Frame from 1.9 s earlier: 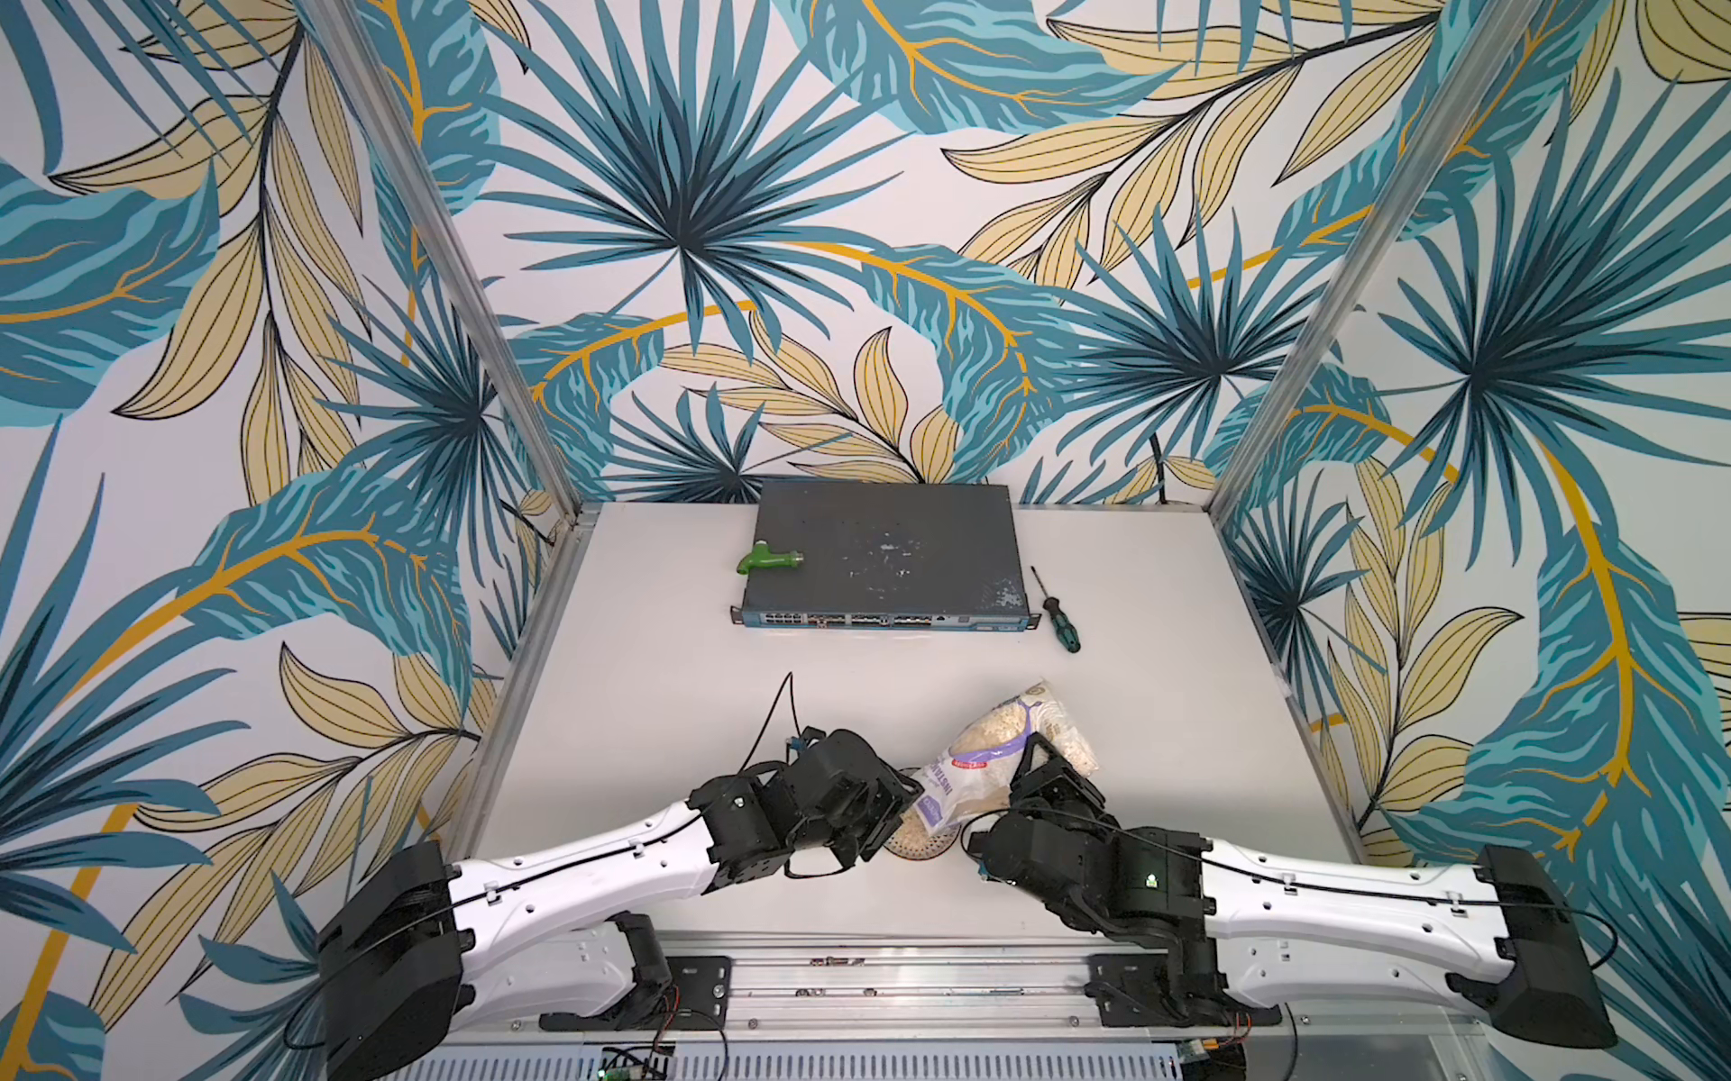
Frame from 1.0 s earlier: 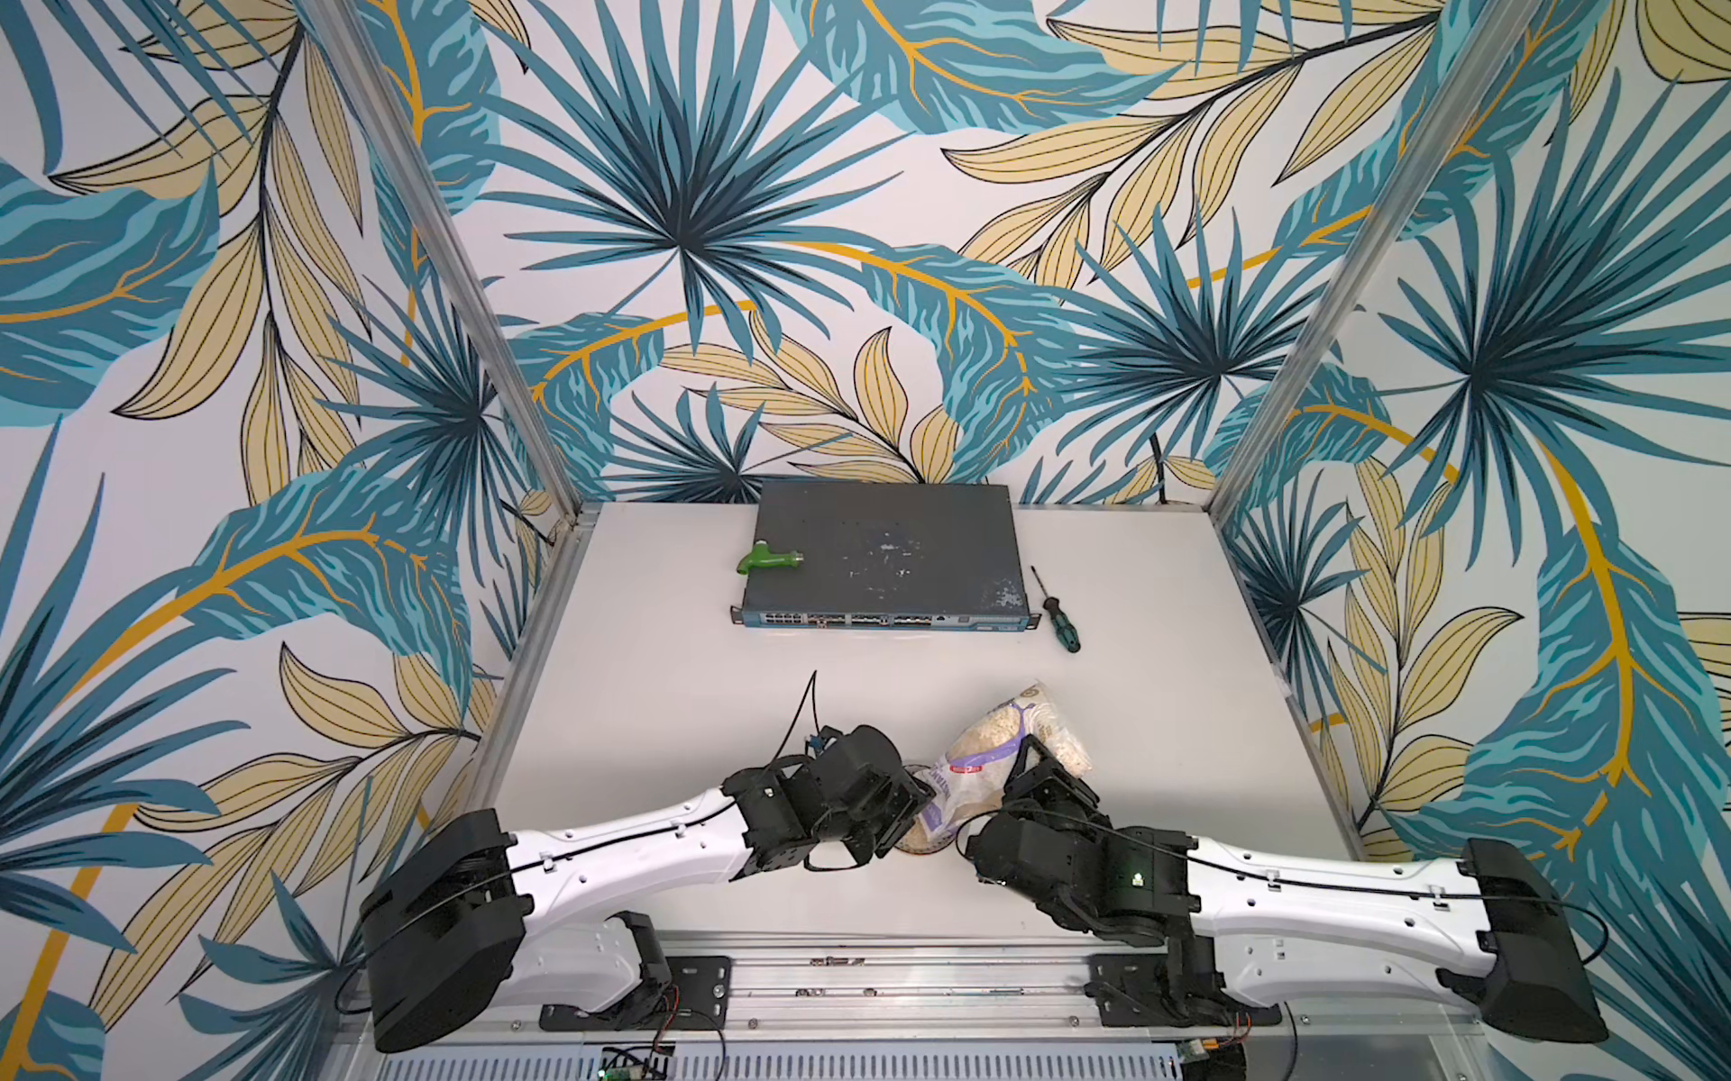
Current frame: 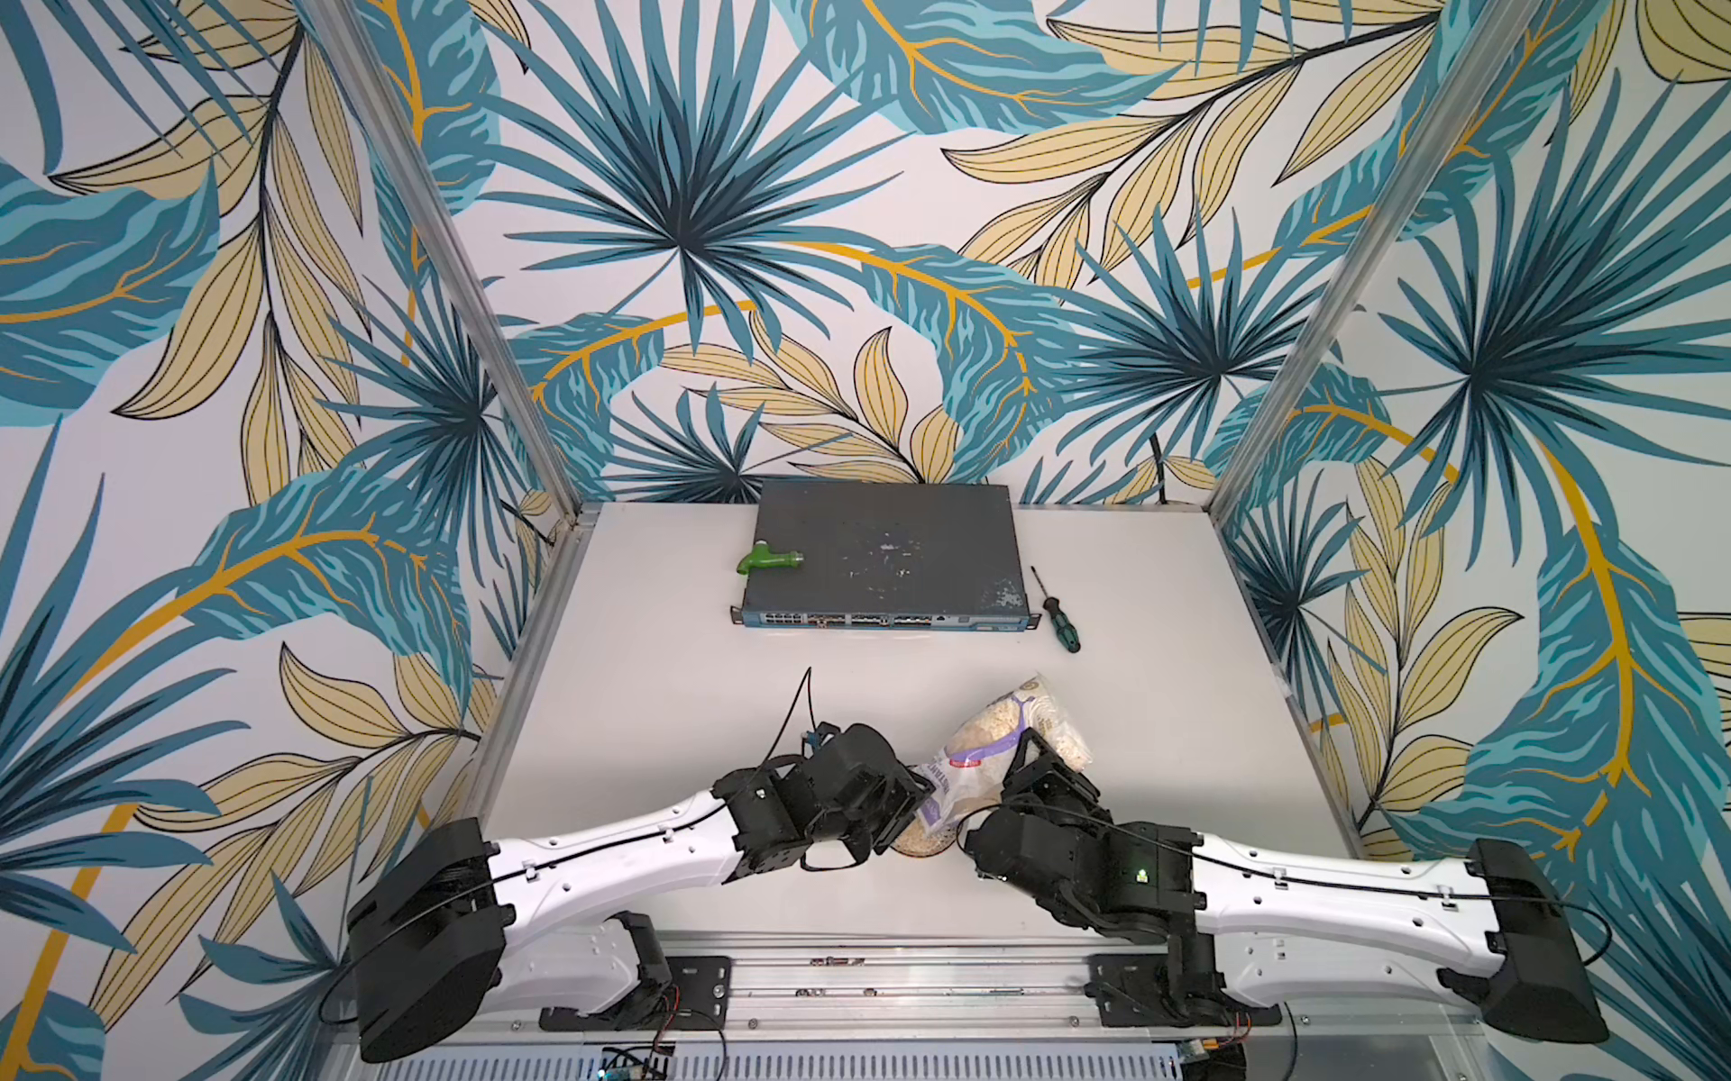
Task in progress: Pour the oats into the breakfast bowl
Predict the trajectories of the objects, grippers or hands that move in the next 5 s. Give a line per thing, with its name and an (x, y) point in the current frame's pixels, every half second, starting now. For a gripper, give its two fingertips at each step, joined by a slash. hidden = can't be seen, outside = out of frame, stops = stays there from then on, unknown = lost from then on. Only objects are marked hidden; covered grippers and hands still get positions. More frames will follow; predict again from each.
robot's left gripper: (912, 815)/(932, 788) (920, 816)/(940, 790) (917, 812)/(938, 786) (916, 812)/(937, 786) (919, 812)/(941, 787) (913, 801)/(934, 774) (908, 800)/(931, 771) (906, 801)/(930, 770) (910, 803)/(936, 766) (934, 802)/(956, 771) (934, 787)/(945, 773)

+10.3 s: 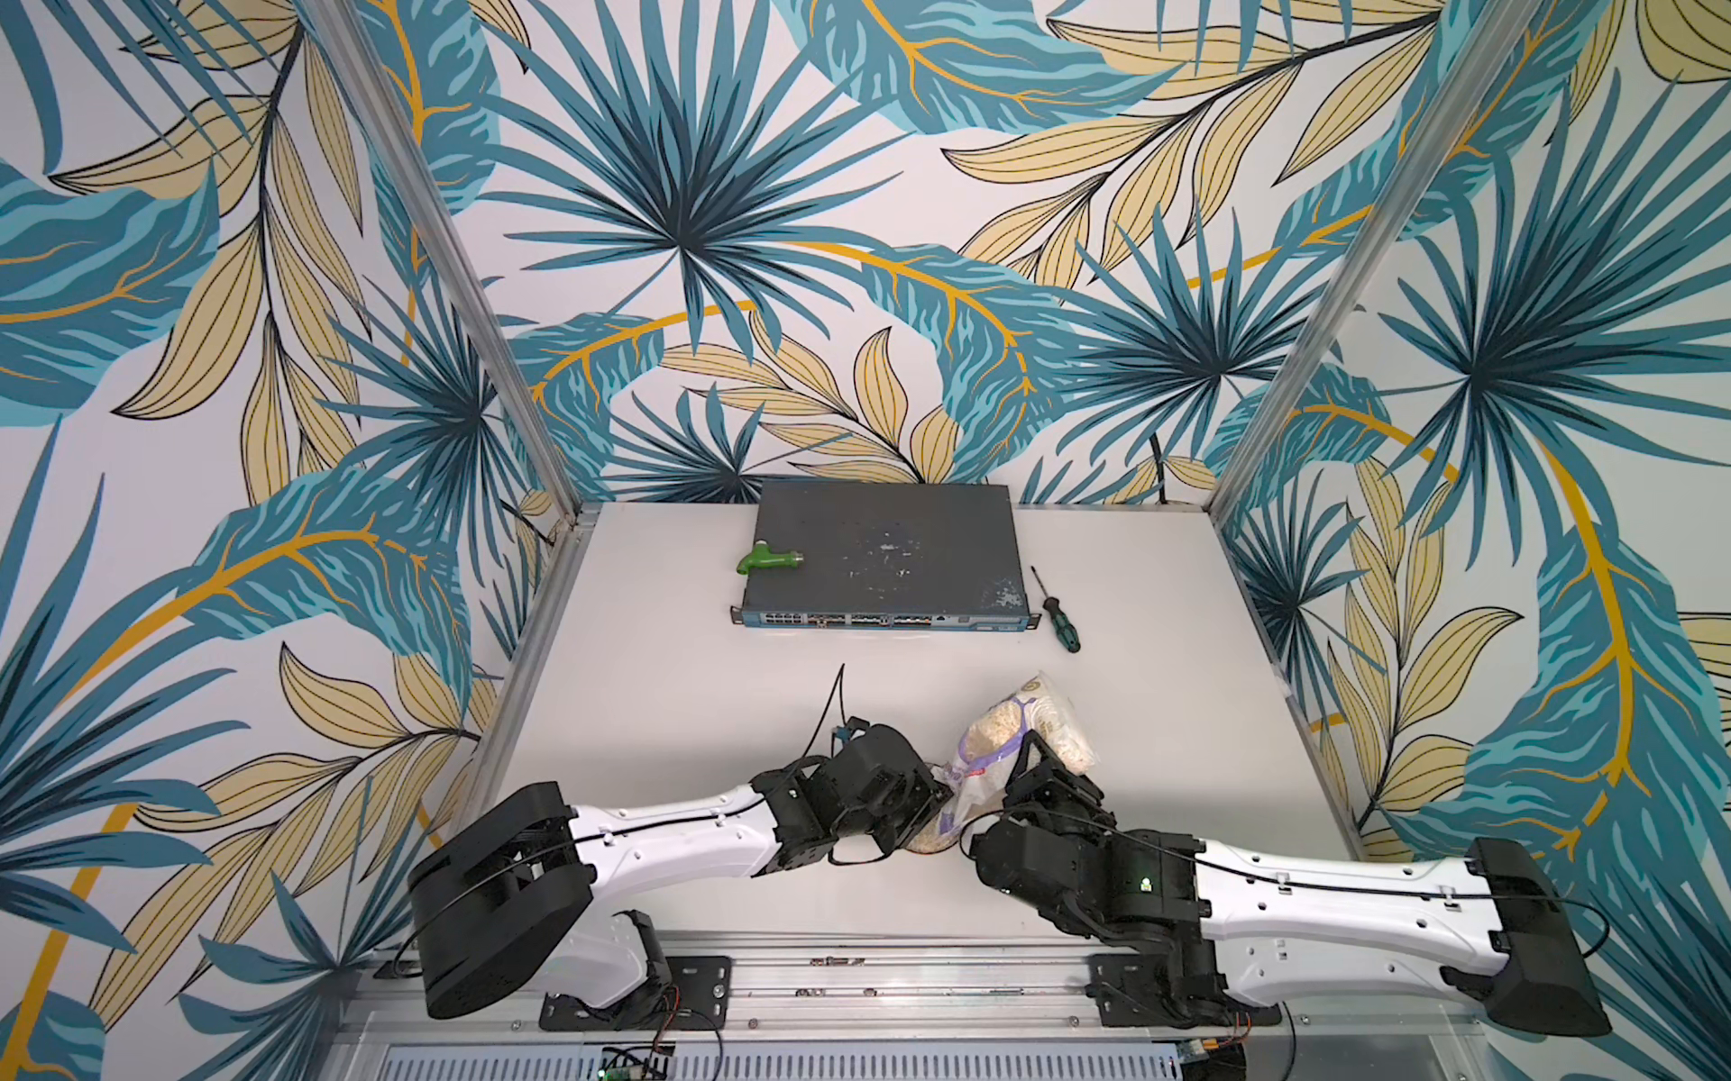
bag of oats: (1012, 749) (1028, 766) (1032, 776) (1037, 786) (1041, 791) (1031, 784) (1021, 769) (1012, 750) (1002, 726) (990, 702) (980, 684)
robot's left gripper: (948, 797)/(951, 793) (953, 793)/(956, 790) (961, 786)/(964, 782) (965, 781)/(967, 778) (967, 776)/(969, 773) (973, 743)/(975, 741) (976, 717)/(978, 715) (981, 685)/(983, 683) (984, 659)/(986, 658) (976, 634)/(978, 633) (983, 625)/(985, 624)
robot's right gripper: (1054, 750)/(1030, 733) (1071, 771)/(1054, 751) (1079, 785)/(1068, 763) (1075, 797)/(1068, 773) (1075, 805)/(1072, 780) (1063, 803)/(1068, 778) (1055, 794)/(1066, 769) (1046, 777)/(1063, 753) (1032, 760)/(1054, 737) (999, 732)/(1025, 711) (990, 716)/(1016, 697)

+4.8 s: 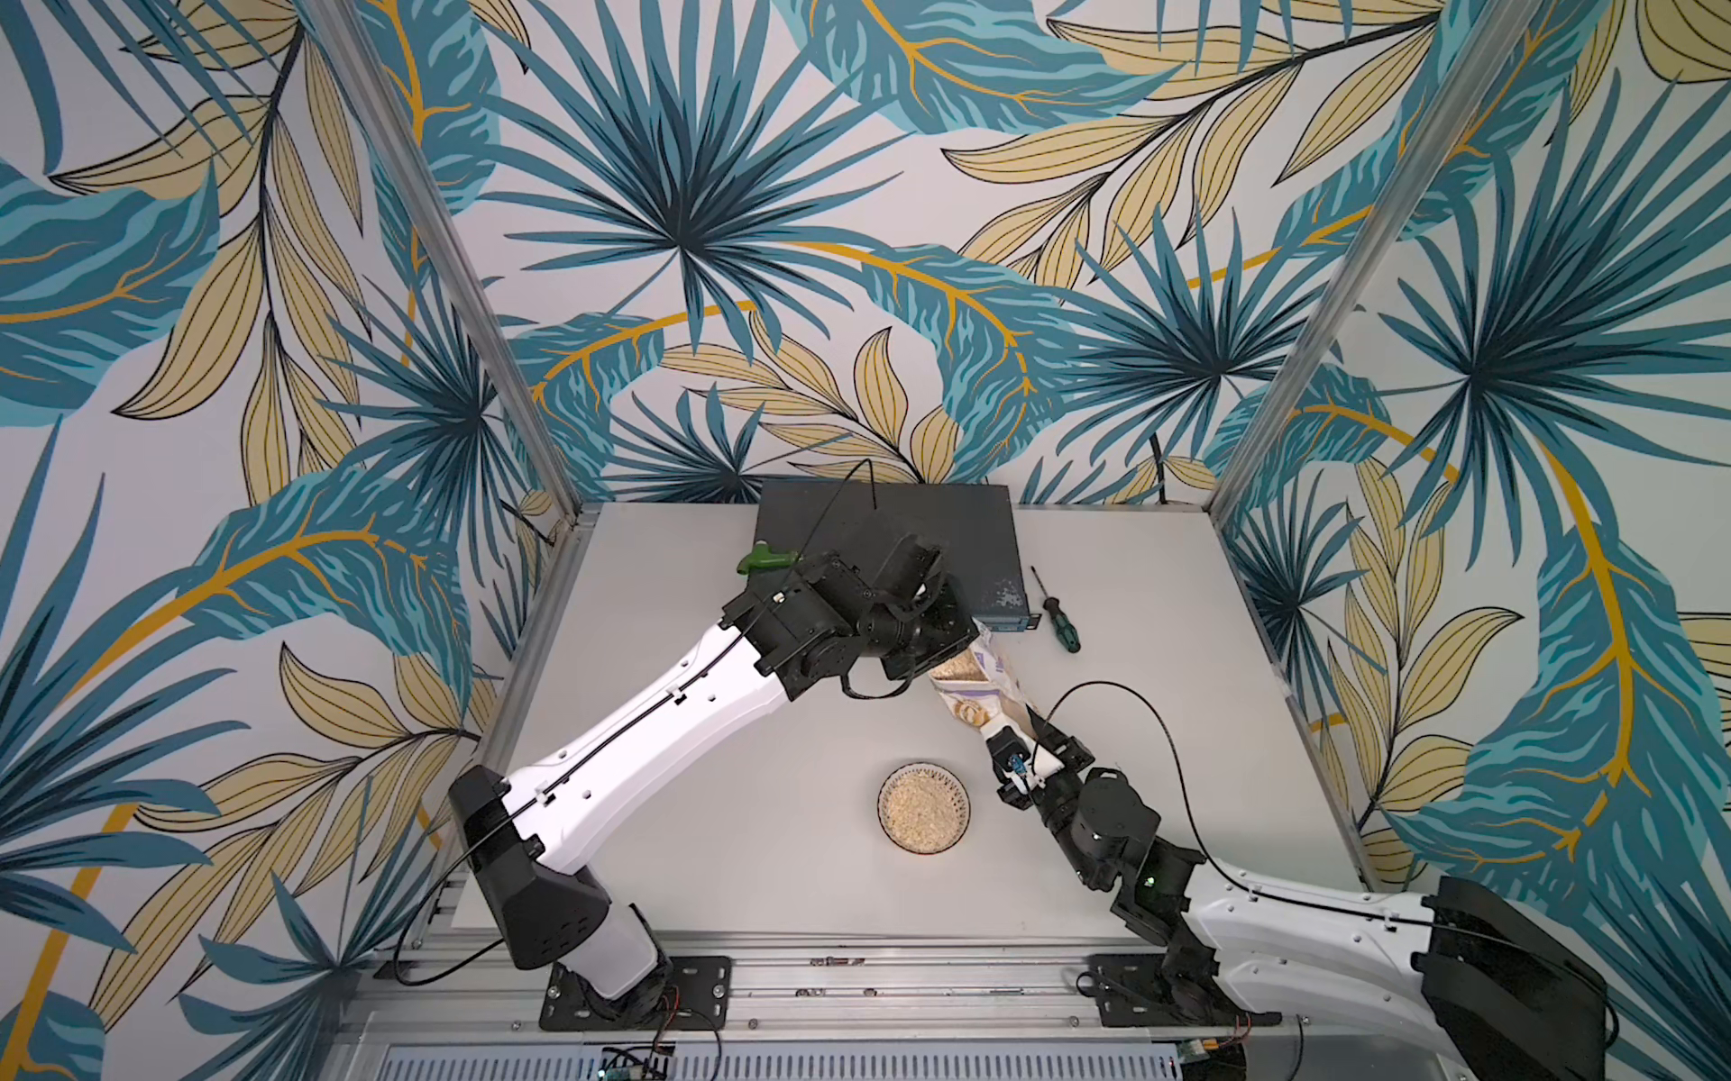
robot's left gripper: (972, 631)/(975, 629) (991, 624)/(993, 623) (998, 635)/(1001, 634) (991, 634)/(993, 632) (998, 631)/(1000, 629) (1001, 635)/(1022, 625) (980, 581)/(1041, 561) (817, 678)/(888, 671) (807, 724)/(873, 719) stops
robot's right gripper: (991, 718)/(1018, 698) (995, 716)/(1021, 699) (990, 730)/(1015, 715) (992, 728)/(1034, 707) (994, 722)/(1046, 700) (994, 712)/(1044, 688) (1006, 680)/(1061, 663) (1004, 672)/(1042, 657) (1015, 673)/(1019, 671) (1001, 666)/(1033, 656) (1010, 659)/(1023, 655)

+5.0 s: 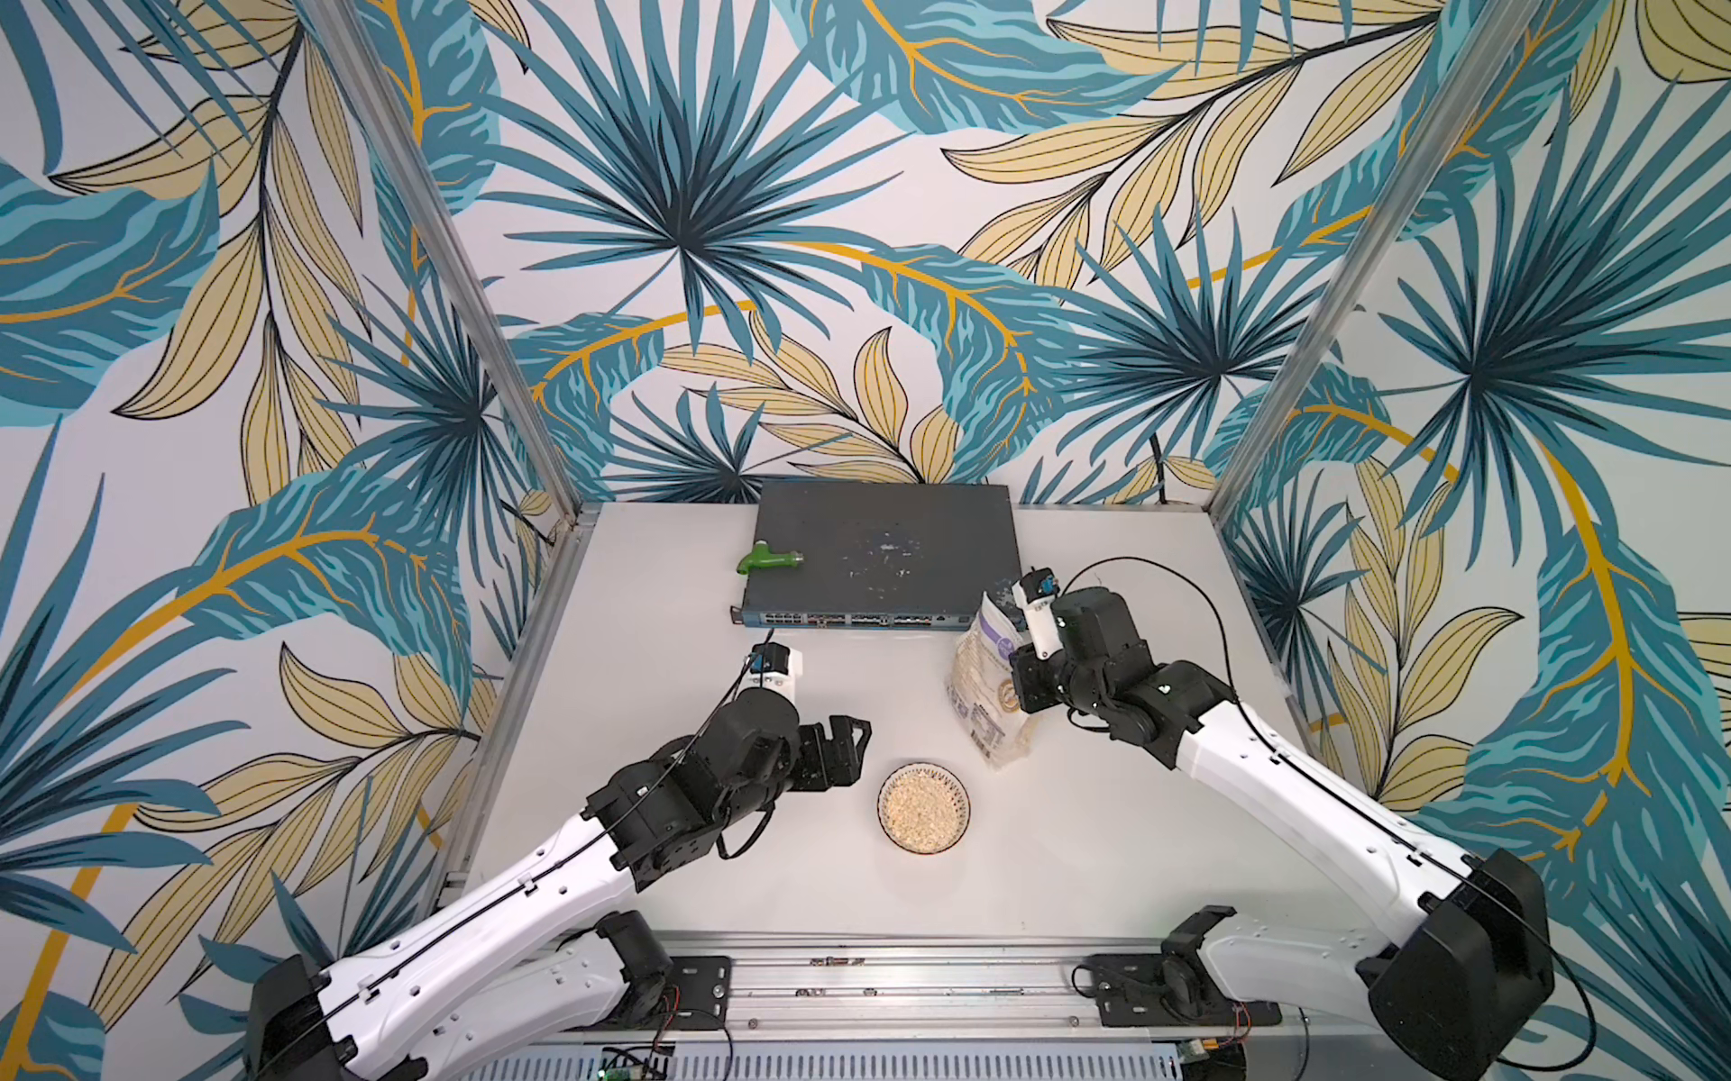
robot's left gripper: (804, 733)/(869, 729) (804, 732)/(869, 729) (805, 732)/(870, 728) (804, 730)/(868, 727) (795, 734)/(859, 731) (788, 731)/(854, 728) (786, 734)/(853, 733) (776, 719)/(845, 724) (734, 656)/(815, 672) (636, 649)/(714, 643) (641, 664)/(713, 663)
robot's right gripper: (1010, 659)/(1023, 655) (1006, 632)/(1013, 630) (992, 635)/(1024, 626) (992, 609)/(995, 608) (982, 606)/(1018, 597) (989, 594)/(993, 593) (984, 632)/(1022, 623) (995, 655)/(999, 653) (1025, 653)/(1095, 640) (1141, 610)/(1217, 631) (1159, 630)/(1233, 650)

